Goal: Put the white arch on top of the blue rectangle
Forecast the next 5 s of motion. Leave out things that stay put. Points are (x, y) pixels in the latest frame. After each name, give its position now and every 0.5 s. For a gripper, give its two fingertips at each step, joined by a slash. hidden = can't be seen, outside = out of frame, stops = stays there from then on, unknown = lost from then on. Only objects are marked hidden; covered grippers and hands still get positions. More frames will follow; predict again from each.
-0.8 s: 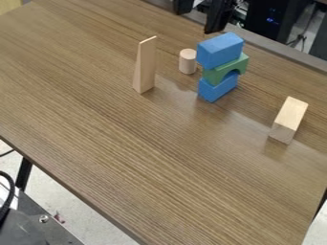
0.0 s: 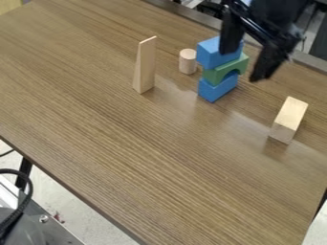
pale wooden arch block: (289, 120) (289, 120) (289, 120) (289, 120) (288, 119) (285, 115) (278, 113) (276, 89) (267, 64) (258, 40) (248, 27)
black robot gripper: (225, 54)/(254, 81) (256, 87)/(294, 114) (264, 114)/(309, 131) (265, 117)/(308, 135) (267, 117)/(304, 133) (270, 112)/(297, 124) (265, 107)/(288, 120) (262, 81)/(283, 95) (252, 53)/(271, 67) (245, 29)/(262, 41) (236, 14)/(251, 26)

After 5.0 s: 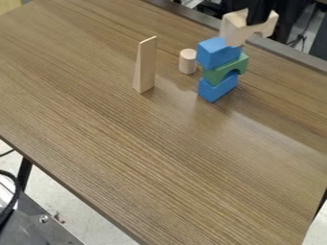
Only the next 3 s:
pale wooden arch block: (248, 27) (237, 25) (226, 28) (226, 31) stops
black robot gripper: (236, 14)/(251, 26) (224, 14)/(240, 24) (215, 15)/(229, 26) (212, 19)/(228, 29) (212, 18)/(229, 29) (207, 18)/(230, 29) (203, 17)/(230, 29)

